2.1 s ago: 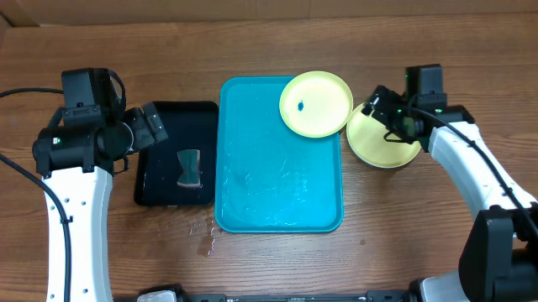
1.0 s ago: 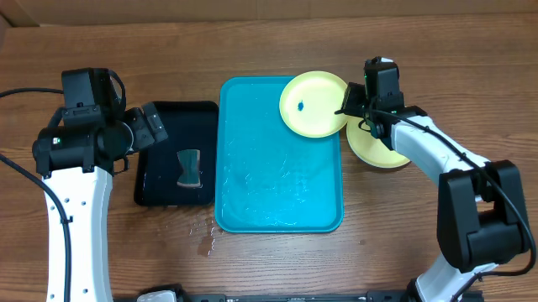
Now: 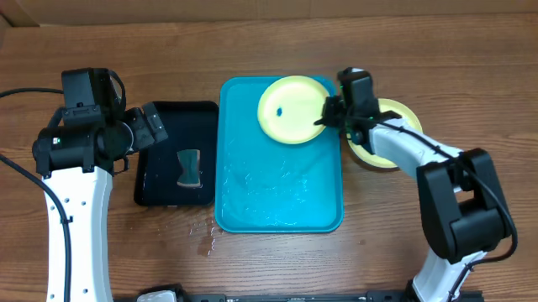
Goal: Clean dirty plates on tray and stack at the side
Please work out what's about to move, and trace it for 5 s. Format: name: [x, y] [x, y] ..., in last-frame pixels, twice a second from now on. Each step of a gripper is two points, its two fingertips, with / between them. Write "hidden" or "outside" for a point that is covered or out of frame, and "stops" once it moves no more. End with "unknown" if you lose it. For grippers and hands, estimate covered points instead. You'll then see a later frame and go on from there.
yellow plate with blue stain: [293, 110] [276, 133] [271, 148] [271, 152] stops
robot's left gripper: [112, 144]/[156, 123] [112, 144]/[156, 123] [112, 144]/[156, 123] [112, 144]/[156, 123] [112, 144]/[156, 123] [112, 144]/[156, 123] [112, 144]/[156, 123] [112, 144]/[156, 123] [128, 128]/[159, 110] [171, 150]/[188, 144] [178, 160]/[194, 154]
robot's right gripper: [329, 107]/[330, 107] [316, 131]/[316, 131] [311, 155]/[311, 155] [308, 162]/[310, 162] [305, 153]/[323, 156] [308, 154]/[318, 154] [309, 152]/[317, 153] [307, 152]/[318, 153] stops

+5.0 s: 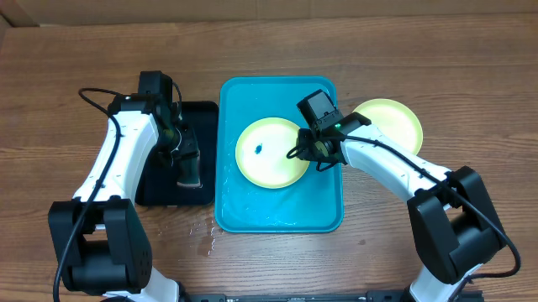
dark green sponge: [189, 169] [189, 169] [189, 169] [189, 169] [190, 169] [189, 153] [189, 144] stops
robot's left gripper: [178, 160]/[194, 154] [181, 166]/[196, 161] [183, 170]/[193, 168] [187, 170]/[195, 169] [190, 171]/[193, 171] [187, 158]/[188, 158] [190, 144]/[190, 144] stops

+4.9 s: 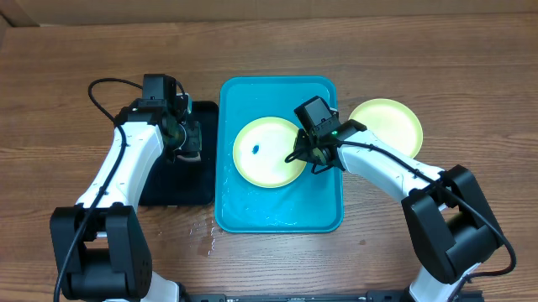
dark green sponge: [189, 143] [189, 143] [190, 142] [186, 136] [192, 125] [251, 128] [260, 132] stops
robot's left gripper: [190, 144]/[190, 143] [190, 144]/[190, 144] [190, 144]/[190, 144] [187, 143]/[188, 143] [189, 119]/[189, 118] [257, 132]/[257, 132] [259, 130]/[259, 130] [257, 132]/[257, 132] stops

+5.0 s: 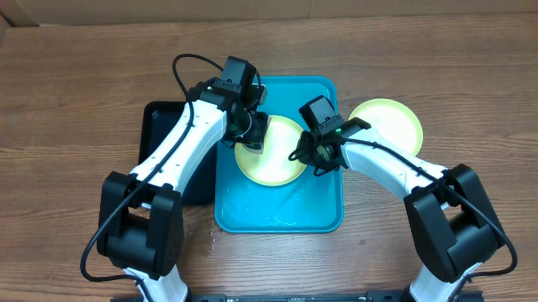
robot's left gripper: [256, 135]/[256, 135] [256, 135]/[256, 135] [254, 135]/[255, 135] [253, 134]/[254, 134] [253, 135]/[253, 135] [253, 137]/[253, 137] [253, 133]/[254, 133] [253, 138]/[253, 138] [250, 142]/[250, 142] [254, 150]/[254, 150] [254, 128]/[254, 128]
robot's right gripper: [306, 156]/[312, 158] [309, 156]/[309, 156] [307, 155]/[310, 156] [308, 155]/[308, 155] [304, 157]/[304, 157] [300, 160]/[301, 160] stops

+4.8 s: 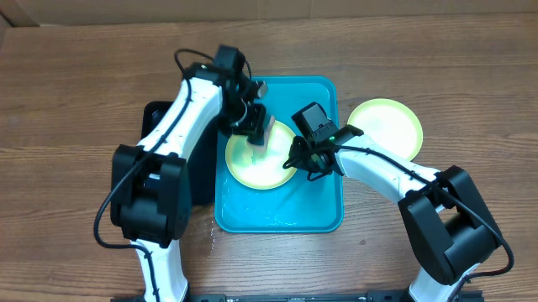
dark green sponge: [261, 134] [246, 137] [253, 151] [249, 138] [247, 142] [260, 150] [267, 138] [268, 136] [267, 137] [263, 137] [245, 132]
robot's left gripper: [260, 134]/[260, 134] [247, 140]/[247, 140] [255, 153]/[255, 153] [260, 130]/[260, 130] [246, 142]/[246, 142] [258, 152]/[259, 152] [272, 134]/[272, 134] [252, 143]/[252, 143] [259, 153]/[259, 153] [257, 140]/[257, 140] [250, 156]/[251, 156]

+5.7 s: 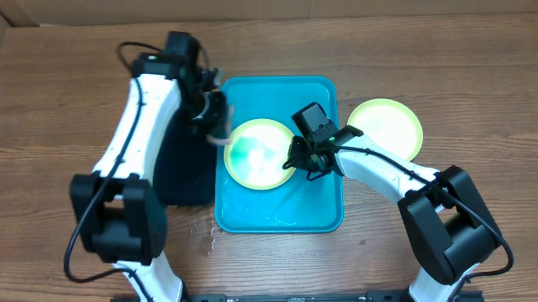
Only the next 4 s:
yellow plate with blue stain: [260, 154] [260, 154] [260, 154] [260, 153] [260, 150] [262, 102] [194, 127] [179, 100] [163, 73]
dark green sponge: [220, 126] [185, 169] [177, 171] stops
robot's left gripper: [217, 129]/[217, 129] [185, 168]/[186, 168] [164, 146]/[190, 141] [126, 99]/[172, 83] [117, 101]/[165, 85] stops
robot's right gripper: [299, 160]/[299, 160] [298, 159]/[299, 159] [293, 157]/[303, 159] [297, 157]/[304, 159] [298, 155]/[298, 155] [299, 111]/[299, 111] [239, 128]/[239, 128] [230, 101]/[230, 101] [216, 60]/[216, 60]

